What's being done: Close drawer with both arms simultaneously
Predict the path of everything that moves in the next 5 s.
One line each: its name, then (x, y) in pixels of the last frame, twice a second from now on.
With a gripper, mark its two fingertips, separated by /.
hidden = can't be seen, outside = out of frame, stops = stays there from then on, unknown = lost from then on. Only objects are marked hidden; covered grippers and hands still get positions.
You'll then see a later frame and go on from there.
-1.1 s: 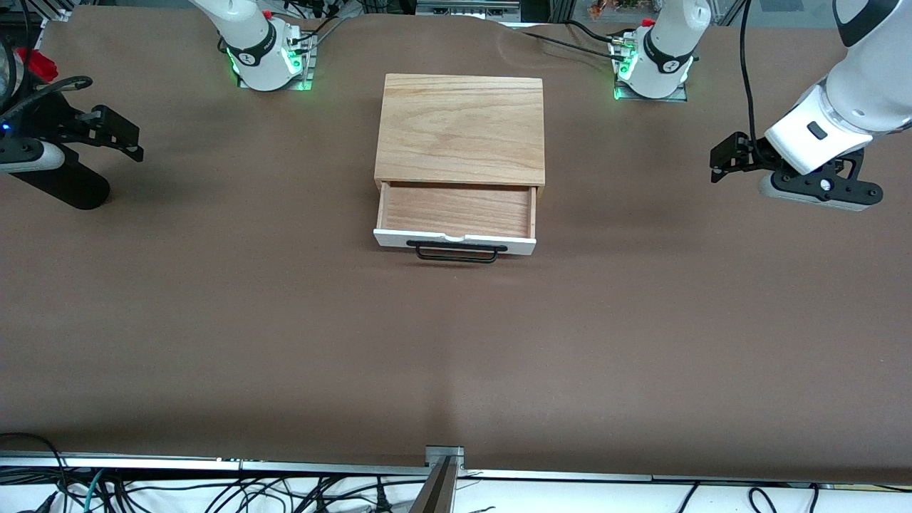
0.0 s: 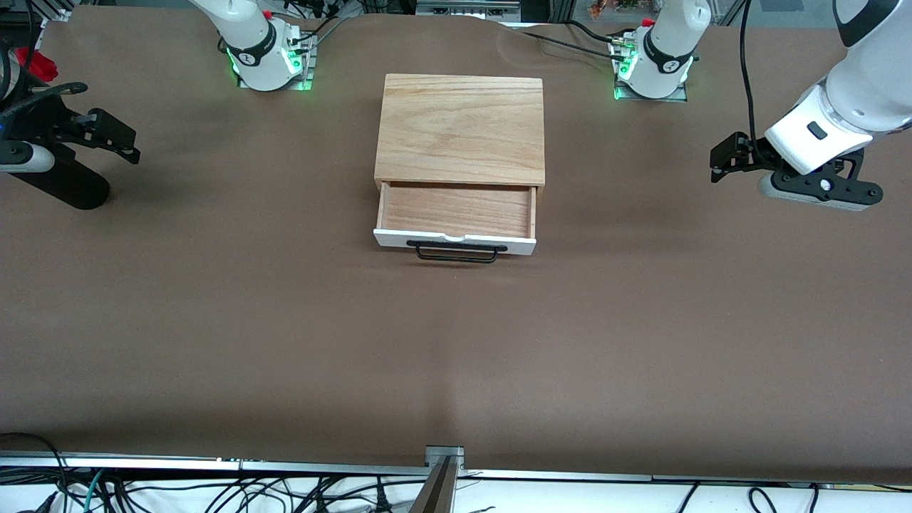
white-fronted wooden drawer with black handle: (457, 207) (457, 207) (457, 207) (457, 207) (457, 207) (457, 207) (457, 206) (457, 204) (457, 203) (458, 185) (459, 169)
robot's left gripper: (715, 177)/(772, 186) (715, 177)/(772, 186) (715, 177)/(772, 186) (715, 177)/(772, 186) (715, 177)/(772, 186) (623, 189)/(668, 206) (528, 255)/(564, 267) (473, 266)/(507, 277) (470, 241)/(503, 252) (479, 227)/(511, 238) (486, 203)/(517, 215)
robot's right gripper: (75, 159)/(135, 158) (57, 157)/(116, 159) (68, 153)/(127, 154) (98, 155)/(154, 152) (162, 170)/(212, 161) (297, 246)/(335, 239) (353, 257)/(388, 254) (372, 257)/(407, 254) (380, 248)/(414, 246) (384, 234)/(418, 232) (379, 203)/(414, 201)

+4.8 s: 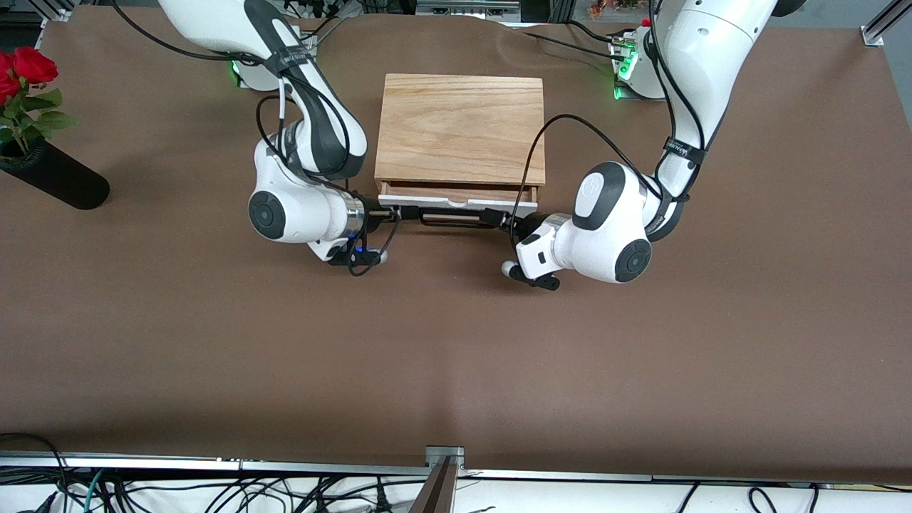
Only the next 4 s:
robot's left gripper: (483, 215)/(514, 227) (489, 192)/(519, 204) (492, 187)/(522, 199) (533, 213)/(567, 229) (616, 230)/(661, 249) (736, 225)/(792, 234) (751, 202)/(808, 208) stops
robot's right gripper: (382, 215)/(416, 214) (379, 196)/(413, 195) (379, 192)/(413, 191) (343, 211)/(378, 211) (197, 232)/(245, 229) (140, 207)/(192, 203) (93, 172)/(148, 167) (89, 165)/(146, 161) (86, 165)/(144, 161)

